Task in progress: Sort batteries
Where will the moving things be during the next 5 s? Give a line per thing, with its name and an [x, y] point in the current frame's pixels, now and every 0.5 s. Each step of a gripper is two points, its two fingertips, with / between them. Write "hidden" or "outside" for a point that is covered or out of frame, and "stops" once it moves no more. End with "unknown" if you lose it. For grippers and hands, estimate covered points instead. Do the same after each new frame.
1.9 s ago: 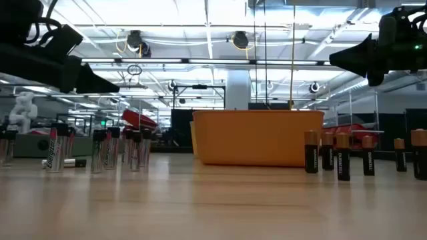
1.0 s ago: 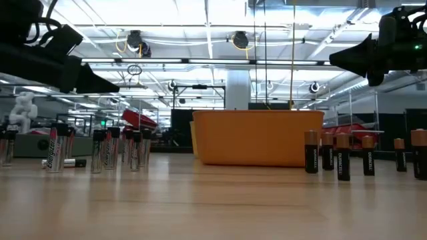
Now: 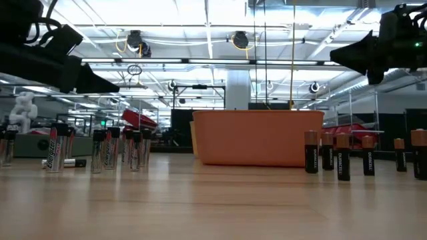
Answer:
black and copper Duracell battery: [420, 154] [420, 154] [420, 154] [420, 154] [420, 154] [420, 154] [420, 154] [420, 154] [420, 154] [421, 154] [384, 94]
robot's left gripper: [115, 88]/[118, 89] [115, 88]/[118, 89] [115, 88]/[118, 89] [116, 87]/[119, 87] [115, 80]/[120, 80] [113, 75]/[119, 74] [132, 38]/[135, 31] [147, 38]/[151, 31] [149, 32]/[153, 25] stops
robot's right gripper: [330, 55]/[330, 59] [331, 64]/[331, 69] [332, 75]/[333, 80] [332, 74]/[332, 78] [334, 73]/[333, 77] [331, 69]/[327, 74] [365, 75]/[349, 85] [418, 104]/[394, 112] outside/[407, 155] [420, 184]/[414, 181] [390, 114]/[387, 115]

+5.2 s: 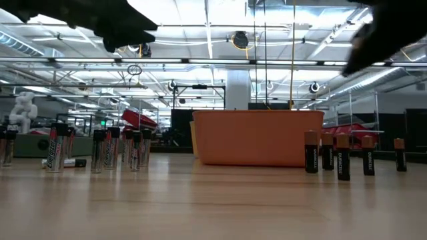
robot's left gripper: [156, 38]/[158, 28] [165, 59]/[168, 53] [165, 63]/[170, 55] [167, 61]/[170, 54] [167, 62]/[170, 54] [167, 61]/[170, 54] [168, 57]/[172, 48] [168, 59]/[171, 51] stops
robot's right gripper: [342, 73]/[341, 74] [274, 80]/[273, 85] [337, 90]/[331, 95] [387, 133]/[381, 135] [385, 152]/[384, 154] [383, 156]/[382, 156] [303, 47]/[303, 48] [291, 73]/[292, 80] [360, 86]/[354, 94] [353, 148]/[352, 150] [355, 150]/[355, 150]

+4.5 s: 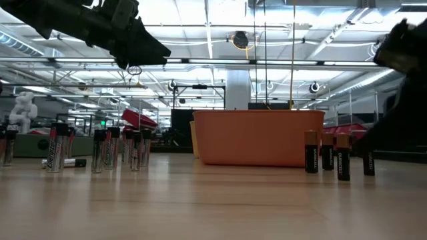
black and copper Duracell battery: [328, 151] [328, 151] [328, 151] [328, 151] [328, 151] [328, 151] [328, 142] [332, 95] [314, 74] hidden hidden
robot's right gripper: [353, 148]/[352, 150] [355, 150]/[355, 150] [293, 68]/[294, 70] [317, 71]/[318, 79] [340, 139]/[345, 143] [323, 160]/[331, 161] [317, 167]/[320, 166] [332, 112]/[332, 112] [296, 96]/[300, 97] [325, 57]/[319, 68] [335, 115]/[331, 121]

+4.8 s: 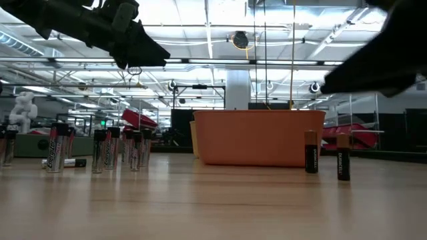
black and copper Duracell battery: [343, 157] [338, 144] [333, 131] [328, 118] hidden hidden hidden hidden hidden hidden hidden
black and copper Duracell battery: [311, 152] [311, 152] [311, 152] [311, 152] [311, 152] [311, 152] [311, 152] [311, 152] [306, 130] [286, 43] hidden
robot's left gripper: [166, 62]/[170, 56] [166, 62]/[170, 56] [166, 63]/[170, 56] [167, 62]/[170, 55] [169, 56]/[167, 44] [171, 67]/[172, 57] [166, 14]/outside [145, 15]/outside [142, 24]/[140, 11] [137, 34]/[133, 19] [107, 69]/[100, 53]
robot's right gripper: [326, 82]/[323, 91] [343, 107]/[338, 116] [329, 149]/[326, 150] [306, 119]/[306, 119] [269, 71]/[271, 72] [278, 56]/[279, 61] [317, 102]/[313, 105] [299, 133]/[298, 131] [294, 163]/[294, 162] [268, 57]/[269, 58] [259, 84]/[263, 85]

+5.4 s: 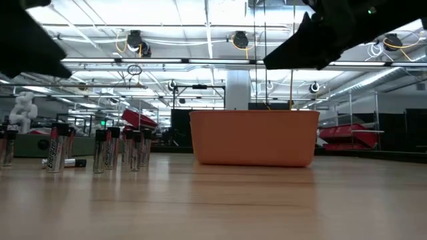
silver Energizer battery: [9, 148] [9, 148] [9, 148] [9, 148] [9, 148] [11, 148] [53, 129] [115, 111] [175, 100] hidden hidden
robot's left gripper: [69, 75]/[62, 57] [16, 97]/outside outside outside [10, 147]/[1, 147] [21, 145]/[19, 146] [52, 131]/[52, 132] [128, 94]/[129, 94] [186, 91]/[187, 92] [212, 96]/[215, 96] [161, 43]/[159, 35]
robot's right gripper: [265, 62]/[267, 66] [273, 58]/[275, 61] [275, 63]/[276, 66] [275, 63]/[276, 67] [275, 64]/[276, 67] [275, 64]/[277, 67] [275, 64]/[276, 67] [264, 71]/[267, 74] [266, 81]/[269, 83] [268, 85]/[271, 87] [274, 80]/[276, 82]

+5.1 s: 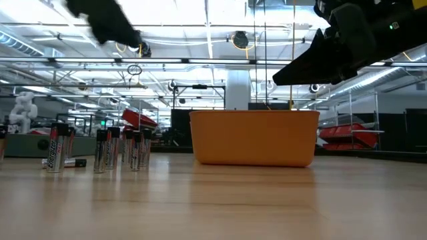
silver Energizer battery: [57, 147] [57, 147] [57, 147] [57, 147] [64, 139] [98, 96] [163, 80] [205, 96] hidden hidden hidden
robot's left gripper: [138, 46]/[135, 36] [54, 82]/[44, 72] [57, 112]/[41, 105] [79, 131]/[67, 132] [75, 140]/[72, 140] [90, 102]/[88, 100] [178, 73]/[179, 72] [213, 93]/[215, 93] [214, 68]/[219, 64] [156, 48]/[154, 39] [89, 86]/[86, 81]
robot's right gripper: [273, 80]/[276, 82] [276, 76]/[278, 80] [276, 77]/[278, 80] [276, 77]/[278, 80] [276, 78]/[278, 81] [276, 78]/[279, 81] [274, 73]/[276, 76] [285, 61]/[285, 67] [292, 59]/[292, 65] [292, 61]/[292, 66] [286, 59]/[286, 64]

